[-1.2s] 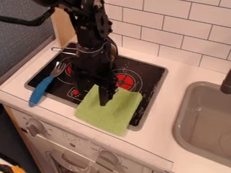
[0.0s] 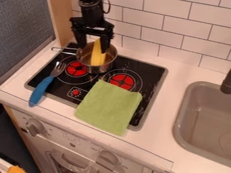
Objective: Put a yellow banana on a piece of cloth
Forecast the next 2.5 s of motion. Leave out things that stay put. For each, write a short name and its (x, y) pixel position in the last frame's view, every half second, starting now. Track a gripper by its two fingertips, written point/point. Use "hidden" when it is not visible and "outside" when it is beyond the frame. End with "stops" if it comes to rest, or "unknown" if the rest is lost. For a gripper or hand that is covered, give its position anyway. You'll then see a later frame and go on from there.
yellow toy corn cob: (98, 53) (93, 55) (90, 49) (97, 54) (104, 86) (112, 103)
small steel saucepan: (95, 57) (92, 58) (89, 59) stops
black robot gripper: (82, 48)/(104, 52) (79, 58)/(100, 61) (79, 55)/(99, 59) (88, 59)/(107, 64) (93, 86)/(112, 95) (92, 96)/(113, 111)

